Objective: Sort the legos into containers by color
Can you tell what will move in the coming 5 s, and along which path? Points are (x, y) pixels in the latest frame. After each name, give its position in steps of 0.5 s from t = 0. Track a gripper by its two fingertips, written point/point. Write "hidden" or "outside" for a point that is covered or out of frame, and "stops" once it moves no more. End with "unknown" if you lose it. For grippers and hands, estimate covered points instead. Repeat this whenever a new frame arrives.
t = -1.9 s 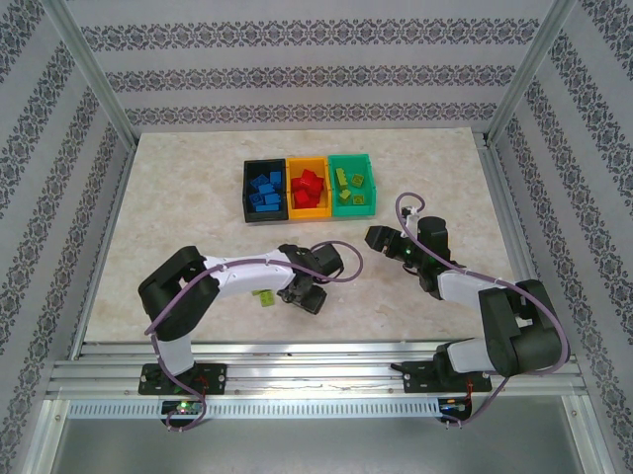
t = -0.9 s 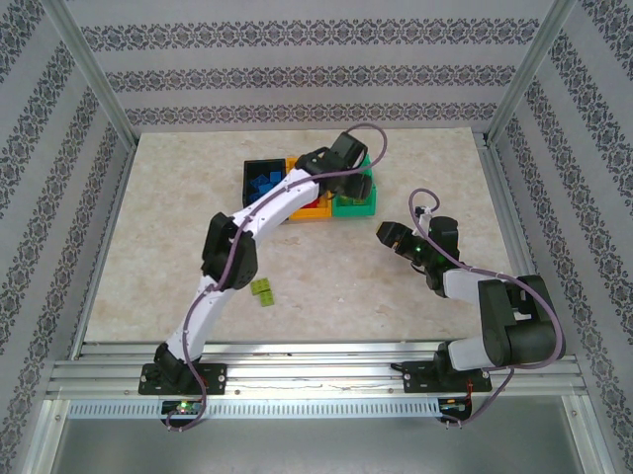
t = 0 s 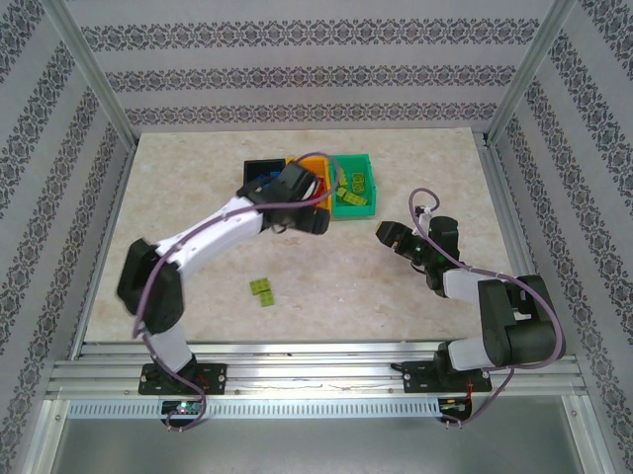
lime green lego brick: (260, 286) hidden hidden hidden hidden hidden (349, 199) stops
robot's left gripper: (294, 215)/(321, 222) (248, 280)/(276, 282) (244, 288)/(271, 285) (252, 287)/(272, 285) (279, 251)/(294, 251) (335, 180)/(350, 180) (334, 176)/(359, 177) (287, 220)/(314, 223) (257, 286)/(283, 286) (257, 303)/(279, 302) (263, 302)/(274, 302)
robot's right gripper: (377, 226)/(389, 233) (374, 228)/(386, 234) (374, 228)/(385, 235) (374, 228)/(385, 235) (374, 228)/(385, 235) (373, 229)/(384, 235) (373, 229)/(384, 235) (370, 230)/(381, 236) stops

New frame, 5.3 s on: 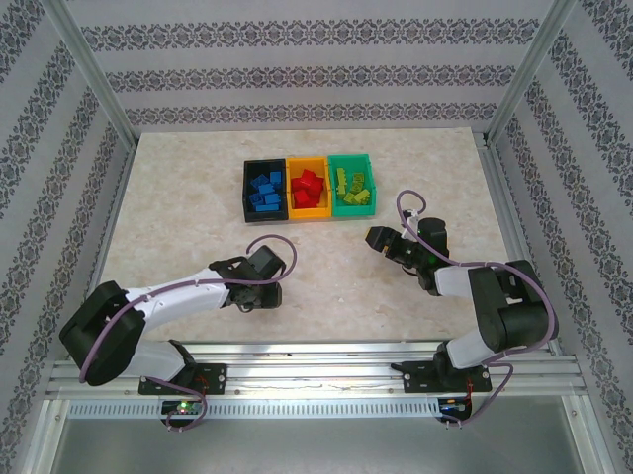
robot's left gripper: (265, 298)/(275, 298) (293, 262)/(302, 263) (336, 205)/(346, 206) (340, 167)/(361, 169) (314, 201)/(341, 205) (255, 237)/(284, 237) (201, 253)/(234, 245) (183, 243)/(218, 237) (174, 235)/(208, 229) (180, 227)/(214, 224) (189, 219)/(222, 220)
robot's right gripper: (366, 233)/(377, 239) (366, 232)/(376, 239) (371, 227)/(380, 235) (373, 225)/(382, 234) (373, 225)/(381, 234) (370, 227)/(378, 235) (365, 234)/(376, 240) (373, 222)/(388, 226) (404, 211)/(429, 219) (435, 227)/(469, 239) (411, 225)/(445, 226)

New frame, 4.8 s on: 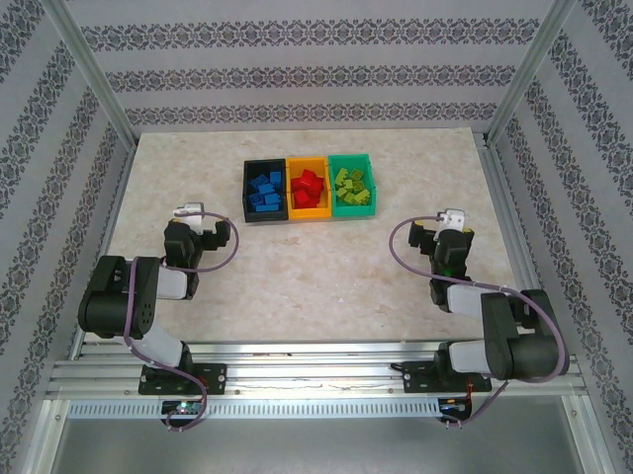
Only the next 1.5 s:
robot's right gripper: (422, 222)/(457, 227) (409, 215)/(443, 216) stops

